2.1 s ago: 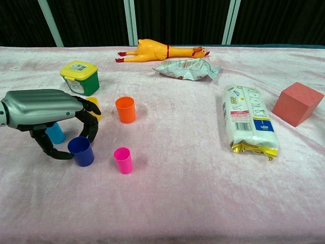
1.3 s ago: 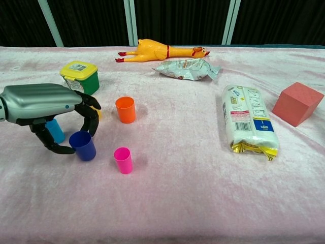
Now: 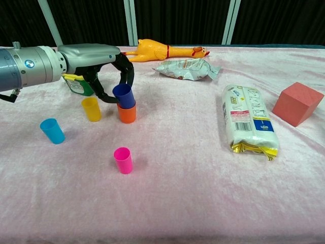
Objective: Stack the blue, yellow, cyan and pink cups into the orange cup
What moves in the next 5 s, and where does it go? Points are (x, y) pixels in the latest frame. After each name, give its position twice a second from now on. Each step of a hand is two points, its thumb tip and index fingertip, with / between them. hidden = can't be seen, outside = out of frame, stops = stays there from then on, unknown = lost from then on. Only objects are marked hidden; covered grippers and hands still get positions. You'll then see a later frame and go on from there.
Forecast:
dark blue cup: (124, 97) (127, 108) stops
yellow cup: (91, 109) (91, 109) (91, 109) (91, 109) (91, 109) (91, 99) (96, 85) (116, 86) (124, 95) (127, 108) (127, 108)
robot hand: (118, 101)/(121, 85) (109, 109)/(132, 75) (79, 99)/(99, 70) (76, 109)/(90, 87) (85, 114)/(93, 97) (87, 102)/(91, 87) (94, 87)/(95, 72) (114, 87)/(115, 72) (119, 94)/(123, 79) (110, 96)/(125, 73) (41, 112)/(63, 85)

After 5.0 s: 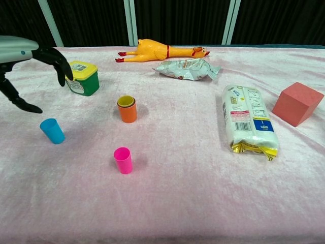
cyan cup: (52, 131) (52, 131) (52, 131) (53, 129) (66, 96) (93, 62) (118, 81) (124, 93) (127, 107) stops
robot hand: (41, 112)/(63, 85) (30, 138)/(51, 112) (42, 144)/(56, 122) (48, 138)/(54, 119) (62, 102)/(65, 83) (91, 69)/(91, 48) (116, 86)/(117, 68) (121, 98)/(123, 81) (109, 109)/(125, 85) (97, 125)/(117, 100) (99, 152)/(122, 126)

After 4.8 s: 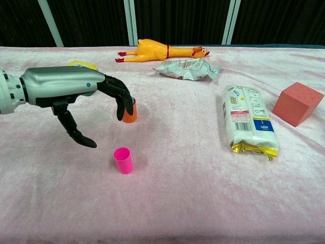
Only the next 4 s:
pink cup: (123, 160) (123, 160) (125, 159) (125, 147) (119, 106) (117, 89) (121, 90) (126, 104) (127, 107)
robot hand: (96, 146)/(120, 119) (105, 160)/(125, 137) (114, 163)/(125, 145) (118, 148)/(120, 136) (113, 107)/(112, 98) (111, 89)/(110, 81) (116, 90)/(114, 82) (109, 99)/(126, 66) (54, 88)/(82, 37)

